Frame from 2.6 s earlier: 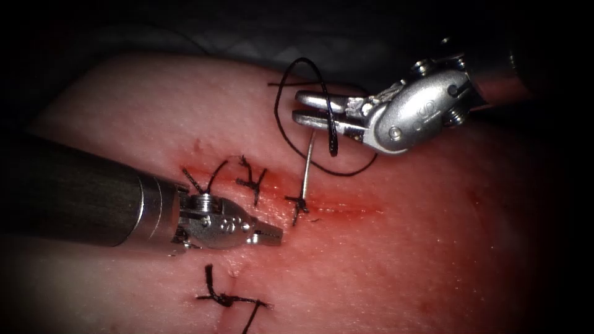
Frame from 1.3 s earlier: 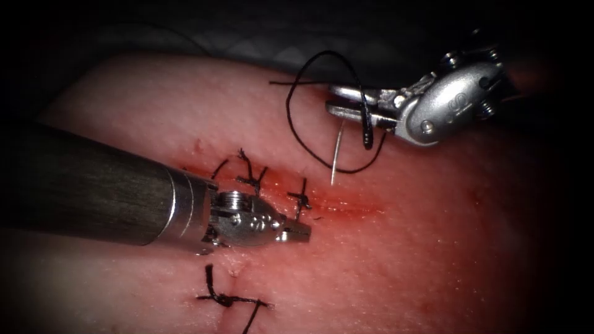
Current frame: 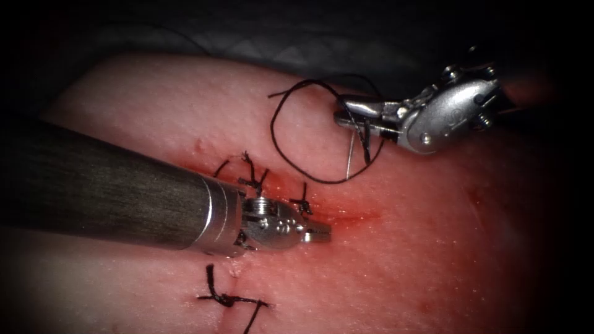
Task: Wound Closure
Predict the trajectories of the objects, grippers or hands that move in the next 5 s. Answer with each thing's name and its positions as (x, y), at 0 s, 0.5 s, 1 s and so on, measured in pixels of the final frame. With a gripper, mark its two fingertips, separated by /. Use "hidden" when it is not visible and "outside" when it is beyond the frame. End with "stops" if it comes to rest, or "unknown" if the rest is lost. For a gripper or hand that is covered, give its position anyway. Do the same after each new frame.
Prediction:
curved suture needle: (356, 145) (352, 152) (346, 159) (337, 176) (324, 207) (320, 231) (344, 229) (356, 220) (360, 208) (363, 200) (364, 185)
black suture thread: (325, 124) (327, 126) (328, 127) (330, 134) (336, 148) (342, 160) (350, 160) (357, 154) (362, 146) (364, 141) (366, 129)
left gripper: (331, 228)/(330, 238) (327, 231)/(327, 241) (326, 233)/(325, 243) (323, 234)/(323, 244) (318, 235)/(318, 245) (315, 236)/(314, 246) (317, 236)/(316, 245) (326, 233)/(325, 243) (339, 230)/(338, 240) stops
right gripper: (338, 100)/(335, 118) (332, 110)/(329, 128) (324, 120)/(321, 136) (316, 138)/(313, 154) (307, 168)/(303, 186) (305, 193)/(300, 211) (329, 191)/(323, 206) (341, 181)/(335, 195) (344, 166)/(340, 181) (349, 157)/(345, 174) (353, 143)/(349, 159)

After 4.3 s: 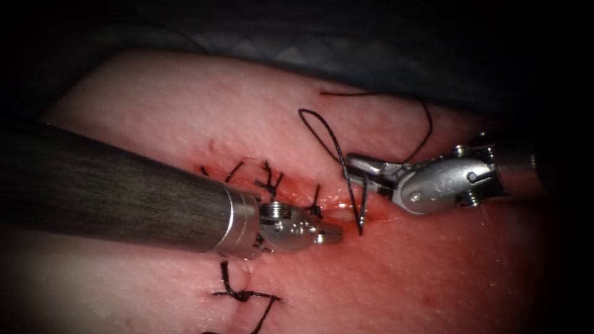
curved suture needle: (363, 200) (364, 192) (363, 170) (361, 162) (352, 173) (342, 184) (336, 190) (329, 196) (329, 197) (326, 199) (320, 204)
black suture thread: (363, 142) (365, 135) (367, 117) (365, 113) (353, 128) (344, 140) (341, 145) (338, 151) (338, 148) (337, 149) (337, 154)
left gripper: (343, 231)/(341, 239) (341, 232)/(340, 240) (337, 236)/(335, 244) (333, 239)/(331, 246) (329, 239)/(328, 247) (327, 240)/(326, 248) (326, 241)/(325, 249) (325, 242)/(323, 250) stops
right gripper: (348, 158)/(343, 174) (351, 150)/(347, 167) (356, 128)/(351, 145) (356, 121)/(351, 137) (344, 136)/(339, 151) (332, 150)/(326, 165) (325, 158)/(318, 174) (317, 167)/(309, 183) (320, 169)/(312, 184) (318, 173)/(310, 187) (316, 182)/(308, 195)

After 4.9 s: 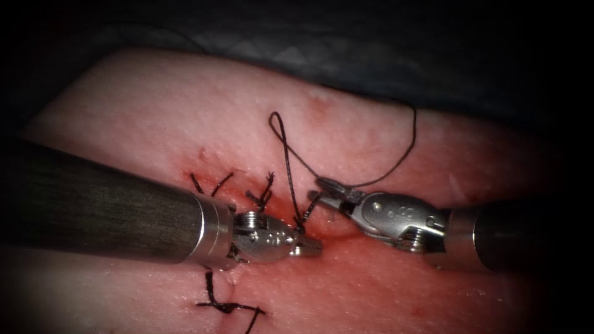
curved suture needle: (321, 204) (318, 203) (315, 203) (315, 201) (319, 197) (324, 193) (330, 189) (337, 185) (343, 182) (347, 180) (348, 185)
black suture thread: (338, 154) (336, 153) (334, 153) (331, 151) (329, 148) (327, 145) (327, 143) (332, 138) (338, 134) (337, 128) (341, 132)
left gripper: (322, 244)/(321, 253) (321, 244)/(320, 253) (320, 244)/(319, 253) (319, 244)/(318, 253) (320, 243)/(319, 252) (320, 243)/(319, 252) (322, 243)/(322, 252) (330, 240)/(329, 249) (339, 237)/(337, 244) (344, 241)/(341, 249) (341, 244)/(337, 251)
right gripper: (316, 181)/(308, 194) (316, 184)/(308, 197) (316, 188)/(307, 201) (315, 186)/(307, 200) (314, 175)/(308, 193) (313, 165)/(309, 185) (314, 158)/(311, 178) (321, 155)/(319, 171) (330, 149)/(327, 165) (330, 132)/(328, 151) (333, 131)/(330, 147)

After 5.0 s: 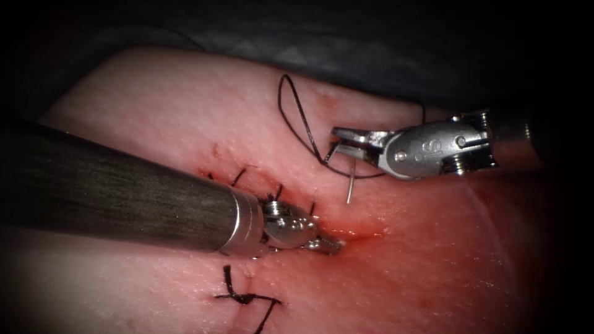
curved suture needle: (348, 185) (341, 191) (335, 195) (339, 196) (339, 200) (334, 213) (327, 229) (325, 235) (330, 229) (333, 222) (331, 220)
left gripper: (341, 244)/(337, 251) (336, 248)/(331, 255) (334, 249)/(330, 256) (334, 248)/(330, 255) (333, 249)/(330, 256) (332, 251)/(328, 258) (330, 252)/(327, 259) (329, 252)/(326, 260) (330, 249)/(326, 257) stops
right gripper: (333, 131)/(330, 147) (323, 140)/(319, 156) (320, 143)/(316, 160) (328, 137)/(323, 151) (331, 141)/(324, 153) (327, 163)/(321, 171) (321, 187)/(317, 192) (320, 194)/(316, 199) (323, 179)/(319, 184) (328, 164)/(316, 179) (327, 159)/(316, 172)

